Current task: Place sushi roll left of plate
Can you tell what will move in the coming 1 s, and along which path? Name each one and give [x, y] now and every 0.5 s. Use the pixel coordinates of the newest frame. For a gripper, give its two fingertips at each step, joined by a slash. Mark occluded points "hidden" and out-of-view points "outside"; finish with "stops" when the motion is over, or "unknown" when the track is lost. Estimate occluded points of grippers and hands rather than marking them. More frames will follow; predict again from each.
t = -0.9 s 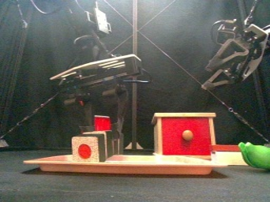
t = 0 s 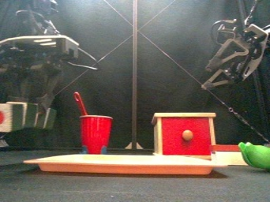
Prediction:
toy sushi roll: [25, 117] [5, 126] [1, 132]
left gripper: [19, 121]/[40, 121] [0, 130]/[17, 131] [0, 135]/[14, 136]

